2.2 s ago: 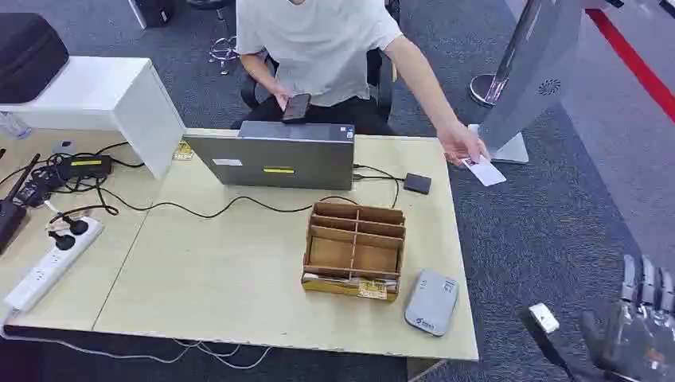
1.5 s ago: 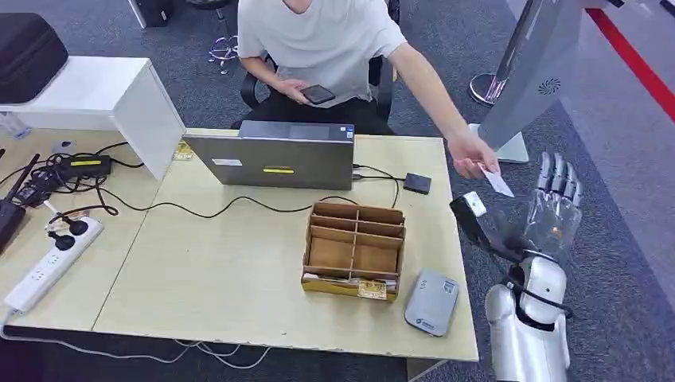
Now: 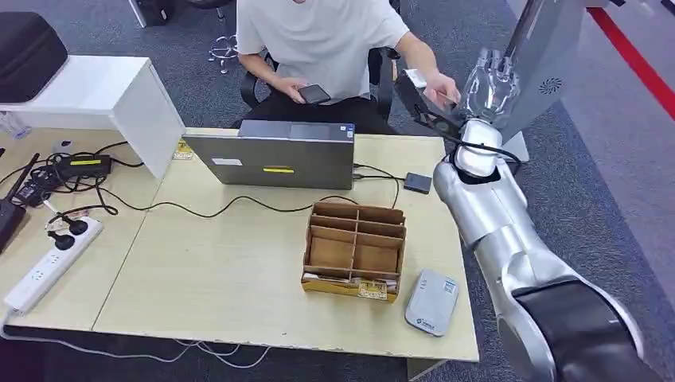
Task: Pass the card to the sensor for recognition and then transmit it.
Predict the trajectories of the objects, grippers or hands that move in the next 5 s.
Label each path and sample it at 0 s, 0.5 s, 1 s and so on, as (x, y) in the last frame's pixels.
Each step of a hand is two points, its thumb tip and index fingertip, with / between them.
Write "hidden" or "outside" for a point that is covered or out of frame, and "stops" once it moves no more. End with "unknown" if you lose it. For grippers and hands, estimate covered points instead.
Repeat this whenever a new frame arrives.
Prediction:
white ID card: (454, 102) (461, 95) (464, 118) (467, 174) (495, 220) (477, 255) (435, 279) (424, 285) (441, 248) (470, 152) (464, 98)
black smartphone: (313, 94) (310, 96) (298, 98) (289, 96) (287, 92) (285, 93) (285, 95) (286, 94) (284, 91) stops
robot hand: (447, 103)/(484, 50) (459, 97)/(473, 76) (459, 122)/(470, 106) (465, 178)/(480, 168) (494, 225)/(512, 217) (476, 260)/(488, 252) (432, 282)/(438, 271) (418, 289)/(424, 278) (436, 253)/(443, 241) (466, 160)/(478, 147) (469, 108)/(484, 85)
human hand on the left: (306, 85)/(305, 102) (303, 87)/(302, 104) (294, 91)/(290, 105) (287, 90)/(286, 102) (288, 86)/(293, 96) (287, 87)/(296, 96) (285, 89)/(295, 98) (286, 87)/(296, 97) (283, 85)/(294, 96) (276, 87)/(290, 97) (275, 90)/(289, 99)
human hand on the right: (444, 102)/(459, 99) (437, 96)/(452, 89) (386, 104)/(396, 107) (327, 123)/(332, 129) (325, 123)/(330, 128) (324, 122)/(329, 128) (324, 122)/(329, 128) (324, 122)/(329, 128) (329, 112)/(334, 119) (387, 107)/(386, 119) (449, 123)/(443, 141)

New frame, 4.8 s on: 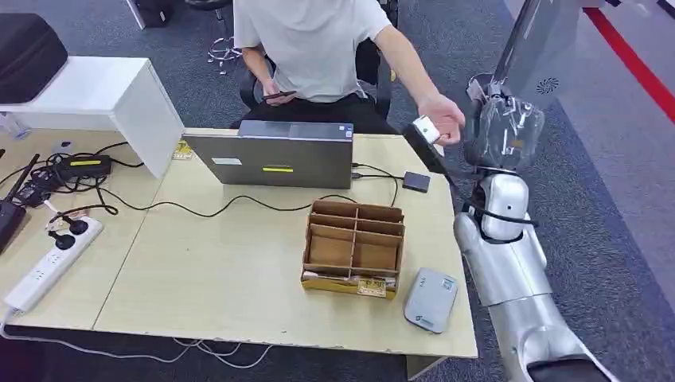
white ID card: (478, 90) (443, 111) (408, 132) (379, 149) stops
robot hand: (475, 101)/(487, 87) (460, 118)/(479, 84) (445, 134)/(470, 80) (435, 161)/(464, 93) (441, 233)/(471, 167) (439, 295)/(465, 233) (402, 320)/(413, 264) (384, 324)/(392, 267) (366, 328)/(370, 271) (360, 327)/(364, 271) (367, 306)/(373, 249)
human hand on the left: (274, 90)/(289, 99) (276, 90)/(290, 100) (278, 91)/(291, 100) (279, 92)/(291, 101) (276, 93)/(288, 102) (274, 94)/(284, 104) (274, 94)/(283, 104) (275, 93)/(278, 106) (275, 93)/(273, 107) (271, 93)/(271, 107) (280, 80)/(277, 93)
human hand on the right: (462, 121)/(454, 140) (428, 126)/(427, 142) (395, 130)/(401, 144) (368, 133)/(379, 146) (366, 135)/(377, 146) (363, 136)/(375, 146) (359, 131)/(373, 144) (340, 127)/(350, 136) (322, 122)/(327, 128) (319, 122)/(324, 128) (315, 119)/(322, 126)

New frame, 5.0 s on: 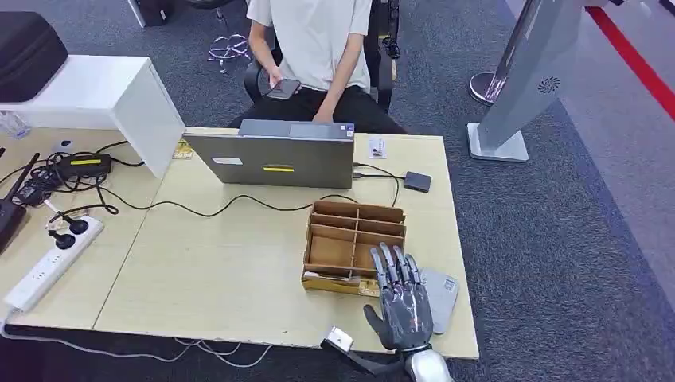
yellow patterned card: (372, 288) (372, 288) (372, 288) (372, 288) (376, 280) (384, 259) (392, 237) (418, 161) (450, 70) (443, 60) (420, 125)
cardboard organizer box: (354, 250) (354, 250) (354, 250) (354, 250) (356, 248) (358, 242) (361, 236) stops
black smartphone: (284, 89) (289, 43) (287, 11) (281, 4) hidden hidden hidden hidden hidden hidden (251, 1)
robot hand: (367, 306)/(373, 249) (367, 302)/(376, 245) (366, 301)/(376, 244) (365, 303)/(374, 247) (370, 294)/(379, 244) (380, 268)/(390, 235) (389, 242)/(401, 226) (415, 167)/(429, 150) (445, 79)/(461, 57) (456, 82)/(476, 17) (529, 150)/(559, 94)
human hand on the left: (280, 80)/(277, 93) (289, 43)/(298, 51) (290, 17)/(306, 23) (281, 6)/(295, 11) (277, 0)/(288, 1) (278, 0)/(289, 1) (279, 0)/(291, 1) (278, 0)/(290, 1) (275, 1)/(289, 1) (272, 1)/(287, 1) (264, 3)/(282, 2)
human hand on the right: (315, 119)/(322, 126) (316, 120)/(322, 126) (316, 120)/(323, 126) (316, 120)/(323, 126) (316, 120)/(323, 126) (316, 120)/(322, 126) (315, 120)/(322, 126) (365, 94)/(370, 104) (427, 62)/(430, 77) (441, 60)/(461, 73) (408, 112)/(422, 124)

